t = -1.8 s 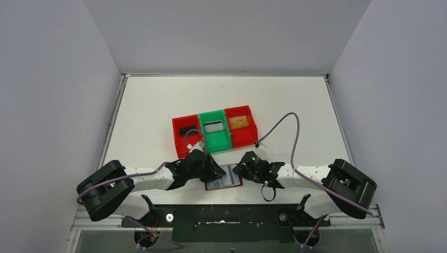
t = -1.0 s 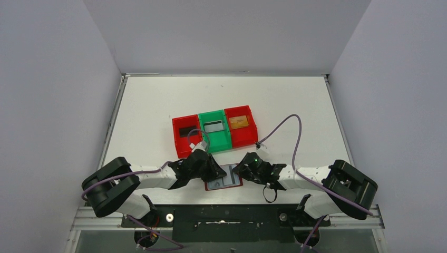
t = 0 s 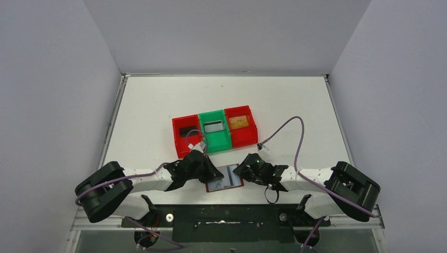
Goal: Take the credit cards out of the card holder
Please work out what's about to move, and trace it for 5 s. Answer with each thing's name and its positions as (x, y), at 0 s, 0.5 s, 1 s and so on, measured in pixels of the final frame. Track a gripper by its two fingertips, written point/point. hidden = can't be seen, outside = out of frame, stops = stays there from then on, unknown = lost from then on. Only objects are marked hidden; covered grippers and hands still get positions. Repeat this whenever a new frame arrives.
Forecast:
silver card with black stripe: (226, 176) (225, 176) (224, 177) (224, 177) (224, 177) (224, 177) (222, 175) (214, 170) (207, 165) (206, 165) (211, 162)
left gripper: (224, 175)/(221, 178) (223, 176)/(221, 178) (222, 177)/(220, 179) (222, 177)/(220, 179) (223, 177)/(221, 179) (224, 177)/(221, 179) (222, 175)/(220, 177) (215, 170)/(213, 172) (208, 166)/(206, 168) (207, 166)/(205, 168) (211, 163)/(209, 166)
right gripper: (233, 171)/(235, 175) (229, 172)/(231, 176) (224, 173)/(227, 176) (223, 173)/(226, 177) (224, 174)/(227, 178) (226, 174)/(228, 178) (226, 174)/(229, 178) (224, 171)/(226, 176) (223, 172)/(225, 177) (222, 171)/(225, 176) (229, 163)/(236, 173)

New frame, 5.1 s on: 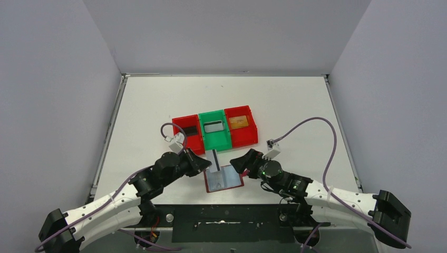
silver card with black stripe: (212, 161) (218, 160) (221, 161) (222, 159) (222, 158) (223, 159) (221, 160) (220, 162) (223, 150) (225, 139) (219, 134)
left gripper: (212, 162)/(210, 165) (216, 162)/(214, 164) (220, 163)/(218, 166) (220, 160)/(219, 163) (220, 159)/(219, 162) (221, 161)/(219, 163) (219, 162)/(218, 165) (219, 163)/(217, 165) (186, 139)/(194, 151) (157, 120)/(173, 138) (154, 123)/(170, 139)
right gripper: (230, 161)/(239, 173) (231, 155)/(241, 166) (224, 159)/(229, 164) (227, 157)/(230, 160) (228, 155)/(230, 158) (227, 156)/(229, 159) (226, 157)/(228, 160) (226, 158)/(228, 161) (227, 148)/(229, 151) (225, 138)/(228, 142) (214, 135)/(217, 139)

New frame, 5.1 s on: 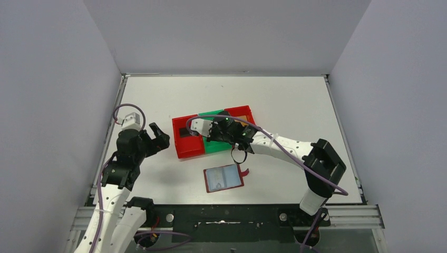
right gripper: (212, 134)/(214, 138) (209, 130)/(212, 135) (208, 128)/(210, 133) (207, 126)/(210, 131) (207, 126)/(210, 131) (205, 125)/(214, 130) (205, 126)/(213, 131) (206, 127)/(211, 133) (206, 127)/(210, 133) (206, 126)/(210, 132) (209, 128)/(214, 134)

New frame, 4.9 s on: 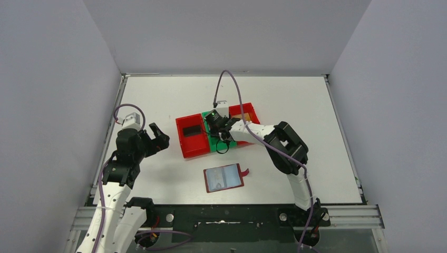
red card holder: (224, 178) (224, 178) (224, 178) (224, 178) (224, 178) (224, 178) (224, 178) (224, 174) (235, 176) stops
left gripper: (152, 124)/(169, 139) (153, 124)/(169, 139) (153, 124)/(169, 139) (152, 124)/(168, 138) (152, 124)/(168, 138) (152, 124)/(168, 138) (152, 124)/(169, 138) (154, 124)/(171, 139) (174, 132)/(194, 150) (190, 135)/(207, 153) (204, 138)/(218, 155)
right gripper: (209, 128)/(213, 134) (211, 127)/(216, 133) (214, 124)/(218, 133) (206, 166)/(210, 173) (200, 170)/(205, 178) (198, 173)/(205, 181) (202, 172)/(208, 180) (218, 167)/(222, 173) (230, 168)/(233, 173) (236, 168)/(240, 173) (241, 167)/(246, 174)

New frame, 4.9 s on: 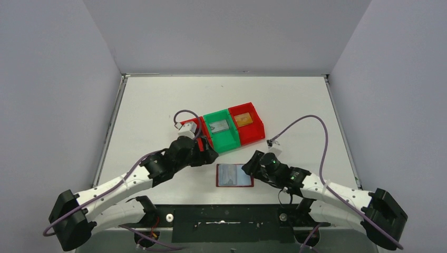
left gripper: (205, 138)/(218, 155) (181, 138)/(199, 152) (176, 139)/(195, 152) (186, 141)/(203, 155) (196, 142)/(212, 158) (215, 145)/(228, 165) (230, 148)/(241, 170) (236, 150)/(245, 174) stops
right gripper: (242, 167)/(247, 174) (217, 167)/(221, 175) (210, 168)/(217, 175) (220, 168)/(226, 175) (231, 169)/(235, 175) (234, 170)/(238, 174) (240, 172)/(244, 175) (249, 172)/(253, 177) (248, 173)/(252, 179) stops

